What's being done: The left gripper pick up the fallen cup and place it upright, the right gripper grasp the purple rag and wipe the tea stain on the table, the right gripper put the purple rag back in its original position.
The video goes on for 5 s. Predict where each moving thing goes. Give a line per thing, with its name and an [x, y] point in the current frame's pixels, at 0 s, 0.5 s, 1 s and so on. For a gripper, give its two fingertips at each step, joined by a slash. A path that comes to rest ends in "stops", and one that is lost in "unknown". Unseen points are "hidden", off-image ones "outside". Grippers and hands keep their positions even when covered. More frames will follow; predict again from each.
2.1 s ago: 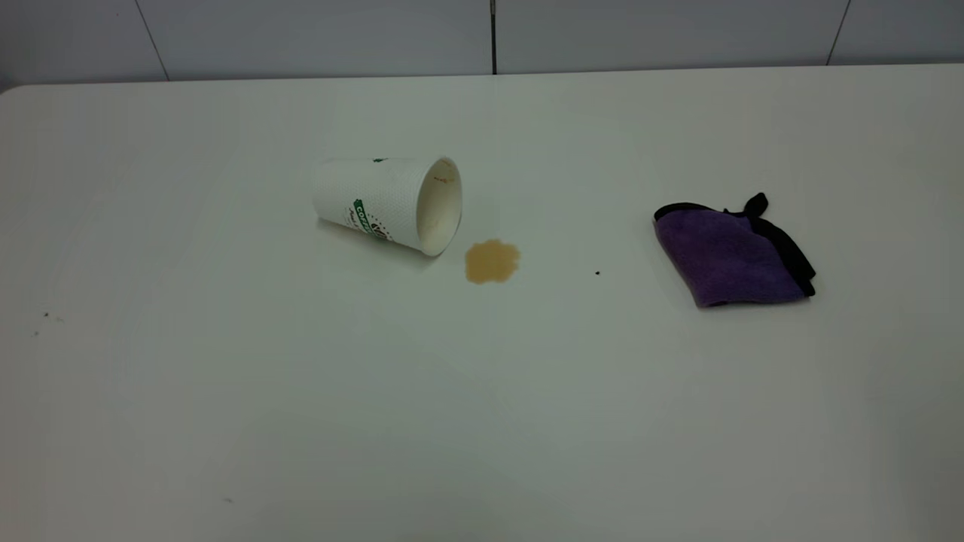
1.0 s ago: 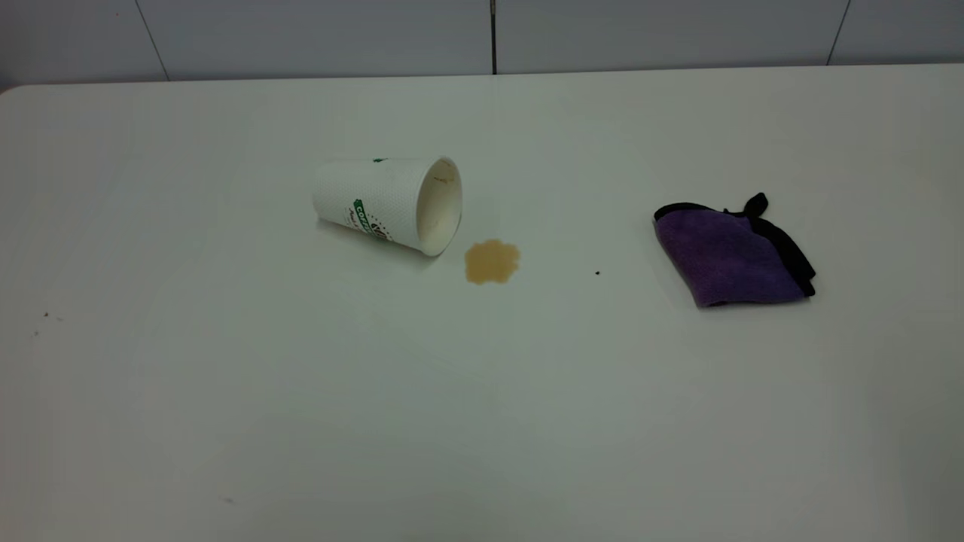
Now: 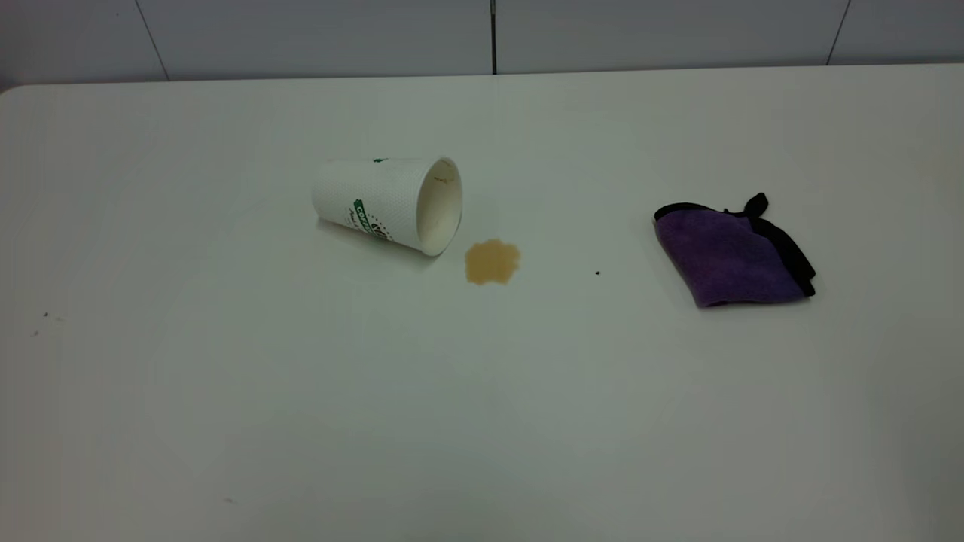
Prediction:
white paper cup: [389, 205] [389, 205] [389, 205] [389, 205] [389, 205] [389, 205] [389, 205] [384, 201] [371, 190] [339, 170] [328, 170]
robot's left gripper: outside outside [49, 113]/[119, 122] [368, 141]/[424, 168] [440, 127]/[486, 169] [418, 130]/[460, 174] [404, 143]/[442, 188] [384, 156]/[414, 193] [359, 145]/[359, 145] [302, 128]/[302, 128] [285, 126]/[285, 126]

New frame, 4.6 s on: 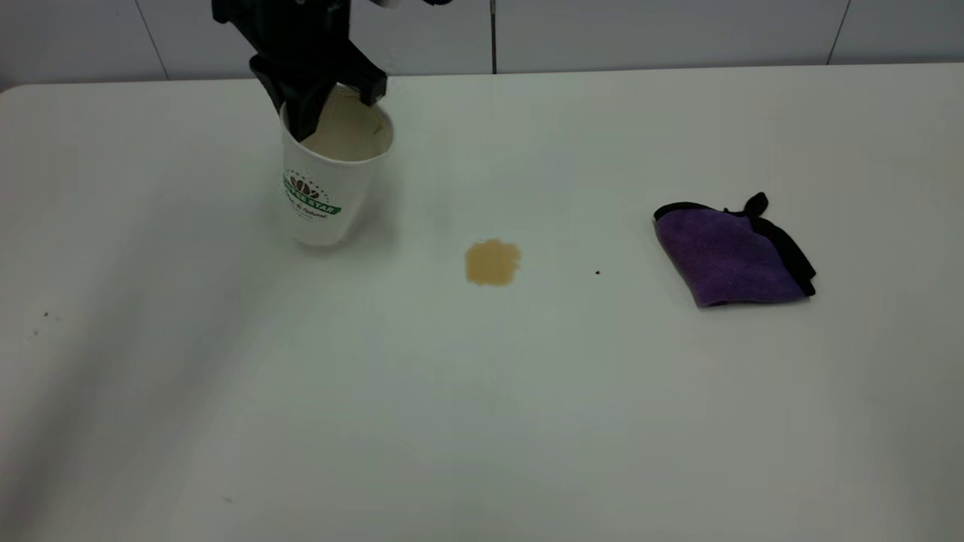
robot's left gripper: [302, 133]/[302, 133] [283, 125]/[283, 125] [302, 153]/[302, 154] [290, 159]/[310, 166] [253, 53]/[289, 62] outside outside stops

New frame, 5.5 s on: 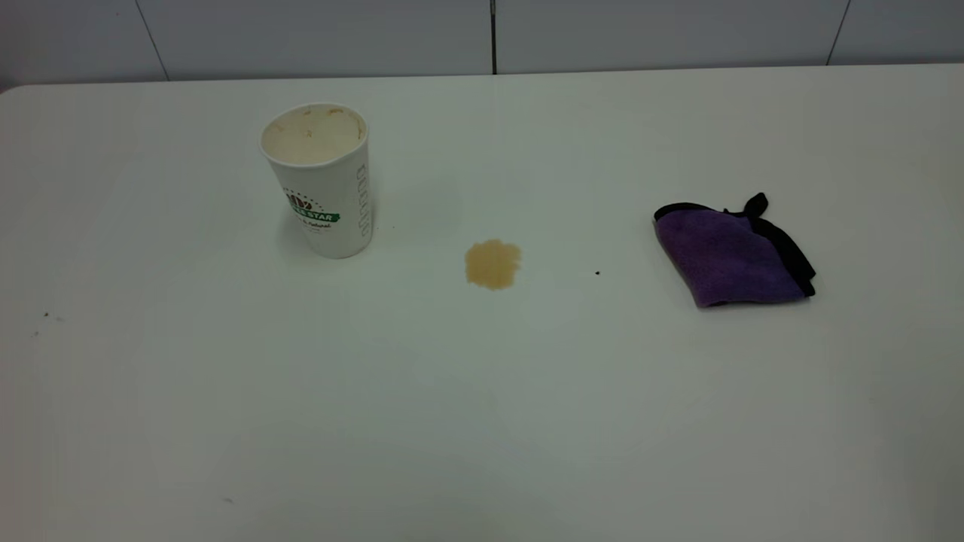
purple rag with black trim: [735, 256] [735, 256] [735, 256] [735, 256] [735, 256] [735, 256] [693, 256] [586, 255] [505, 254] [556, 248] [607, 242]
robot's right gripper: outside outside outside [857, 94]/[929, 81] [725, 202]/[786, 194] [675, 220]/[730, 206] [680, 238]/[712, 229] [560, 217]/[564, 216] [432, 255]/[435, 253] [390, 335]/[394, 332] [547, 237]/[551, 235]

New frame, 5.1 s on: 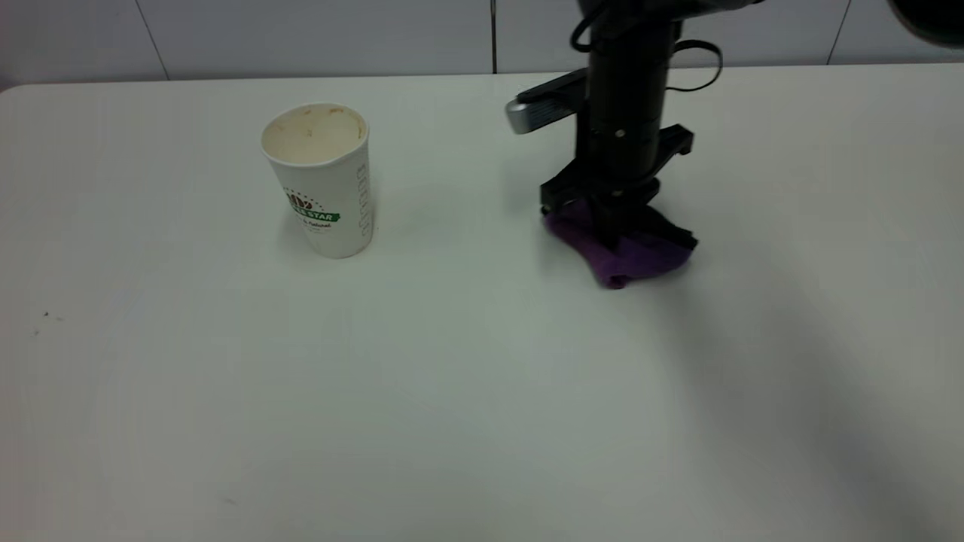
purple rag with black trim: [619, 241] [700, 244] [748, 245] stops
robot's right gripper: [592, 224]/[596, 223] [719, 221]/[724, 220] [680, 235]/[719, 226] [669, 146]/[720, 135] outside outside outside outside stops

